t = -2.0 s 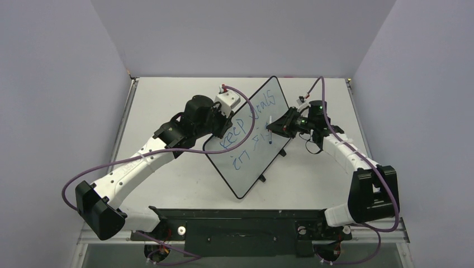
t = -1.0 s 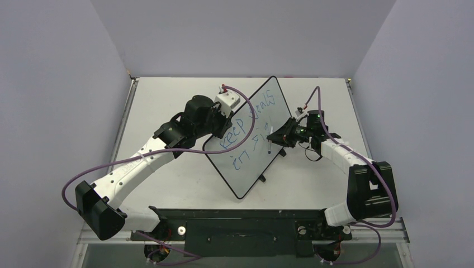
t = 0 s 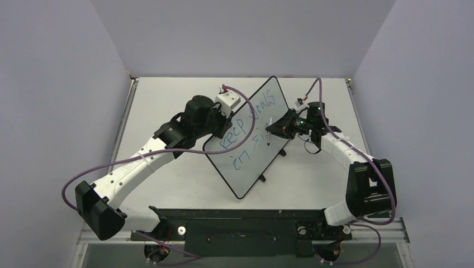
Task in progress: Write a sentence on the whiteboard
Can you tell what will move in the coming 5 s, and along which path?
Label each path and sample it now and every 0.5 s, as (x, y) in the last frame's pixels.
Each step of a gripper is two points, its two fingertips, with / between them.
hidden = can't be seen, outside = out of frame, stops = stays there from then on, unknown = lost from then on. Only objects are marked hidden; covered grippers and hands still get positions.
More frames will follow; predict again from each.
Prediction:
white marker pen: (270, 132) (271, 130) (271, 138) (275, 139) (279, 133) (282, 121) (288, 113) (287, 114) (287, 133) stops
robot's left gripper: (229, 122)/(232, 124) (229, 122)/(232, 124) (229, 122)/(232, 124) (229, 122)/(232, 125) (229, 122)/(232, 125) (229, 122)/(232, 125) (229, 123)/(232, 126) (228, 123)/(230, 126) (228, 121)/(231, 123) (220, 131)/(223, 132) (220, 133)/(223, 135)
robot's right gripper: (267, 129)/(268, 131) (268, 128)/(269, 130) (268, 136)/(269, 138) (274, 135)/(275, 136) (273, 143)/(274, 145) (274, 132)/(274, 134) (288, 108)/(286, 110) (284, 104)/(285, 105) (284, 130)/(286, 131) (284, 132)/(285, 133) (283, 134)/(285, 135)

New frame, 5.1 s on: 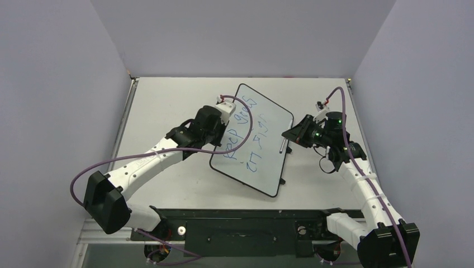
white marker pen: (286, 137) (286, 137) (284, 138) (273, 143) (264, 143) (259, 142) (258, 136) (261, 122) (261, 118) stops
robot's left gripper: (220, 134)/(223, 135) (222, 138)/(228, 142) (222, 134)/(232, 142) (230, 119)/(241, 126) (254, 123)/(263, 129) (265, 130)/(266, 130) (254, 116)/(255, 116) (249, 101)/(249, 101) stops
robot's right gripper: (283, 134)/(285, 135) (283, 134)/(285, 135) (281, 135)/(283, 136) (269, 140)/(271, 140) (258, 141)/(260, 140) (255, 143)/(257, 141) (252, 139)/(262, 131) (253, 127)/(257, 122) (250, 120)/(253, 116) (249, 117)/(251, 114) (251, 112)/(253, 110)

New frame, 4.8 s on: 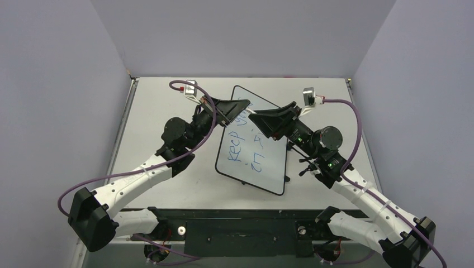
black-framed whiteboard: (254, 141) (254, 141) (254, 141) (254, 141) (254, 141) (254, 141) (254, 141) (254, 141) (254, 140) (251, 136) (247, 123)
white marker pen: (260, 116) (259, 116) (257, 114) (256, 113) (256, 114) (267, 106) (315, 114) (334, 104) (330, 106) (327, 106) (324, 106)
robot's left gripper: (248, 100)/(248, 99) (247, 100)/(247, 100) (246, 98)/(246, 98) (246, 97)/(246, 97) (246, 97)/(246, 96) (225, 98)/(229, 95) (232, 115)/(238, 115) (284, 152)/(287, 153) (290, 165)/(293, 166) (277, 167)/(280, 168) (254, 165)/(257, 167)
robot's right gripper: (250, 114)/(252, 111) (250, 111)/(252, 109) (247, 111)/(249, 108) (246, 111)/(248, 109) (247, 109)/(248, 108) (263, 105)/(264, 105) (314, 111)/(316, 113) (330, 100)/(332, 102) (328, 101)/(330, 103) (324, 101)/(327, 103) (322, 101)/(324, 103)

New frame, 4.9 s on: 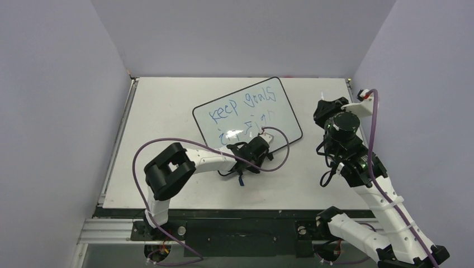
white marker pen: (324, 106) (322, 107) (316, 111) (311, 115) (307, 122) (306, 125) (305, 127) (301, 126) (292, 120) (286, 116) (284, 115)
robot's left gripper: (256, 166)/(259, 167) (248, 164)/(251, 165) (242, 162)/(249, 166) (231, 116)/(243, 120) (228, 87)/(237, 88) (228, 89)/(233, 89) (232, 94)/(234, 94) (232, 97)/(233, 97) stops
robot's right gripper: (322, 101)/(324, 103) (318, 101)/(321, 103) (310, 106)/(312, 108) (306, 112)/(308, 113) (302, 118)/(305, 119) (302, 122)/(305, 123) (302, 123)/(305, 124) (298, 121)/(300, 122) (286, 120)/(288, 121) (281, 114)/(283, 115) (281, 115)/(283, 116)

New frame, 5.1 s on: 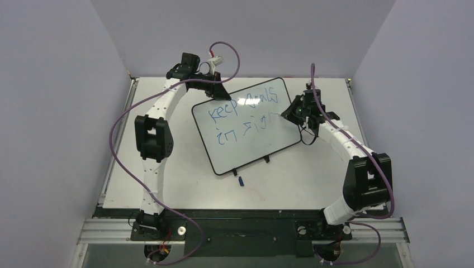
white marker pen: (284, 115) (286, 113) (286, 112) (285, 114) (286, 117) (288, 122) (289, 112) (294, 107) (295, 111) stops
robot's left gripper: (230, 98)/(231, 99) (230, 98)/(231, 99) (230, 99)/(231, 99) (230, 99)/(231, 99) (230, 99)/(231, 99) (230, 99)/(231, 99) (230, 99)/(231, 99) (229, 99)/(230, 99) (229, 101)/(232, 103) (226, 99)/(231, 102) (215, 80)/(223, 83)
robot's right gripper: (283, 115)/(285, 116) (285, 112)/(287, 113) (283, 106)/(285, 107) (280, 109)/(282, 110) (281, 120)/(283, 121) (283, 122)/(285, 123) (285, 111)/(287, 112) (291, 105)/(293, 106) (291, 114)/(293, 115) stops

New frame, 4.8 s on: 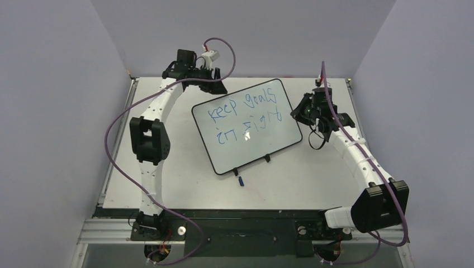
white marker pen: (296, 113) (298, 112) (302, 111) (304, 113) (305, 115) (306, 116) stops
robot's left gripper: (220, 89)/(227, 92) (201, 72)/(212, 73) (188, 105)/(211, 109) (209, 139)/(226, 137) (221, 160)/(233, 157) (226, 171)/(235, 168) (230, 177)/(238, 175) (233, 180)/(241, 179) (239, 180)/(245, 179) stops
robot's right gripper: (292, 114)/(295, 115) (295, 111)/(298, 112) (299, 110)/(301, 111) (300, 114)/(302, 115) (302, 114)/(304, 115) (303, 116)/(306, 117) stops

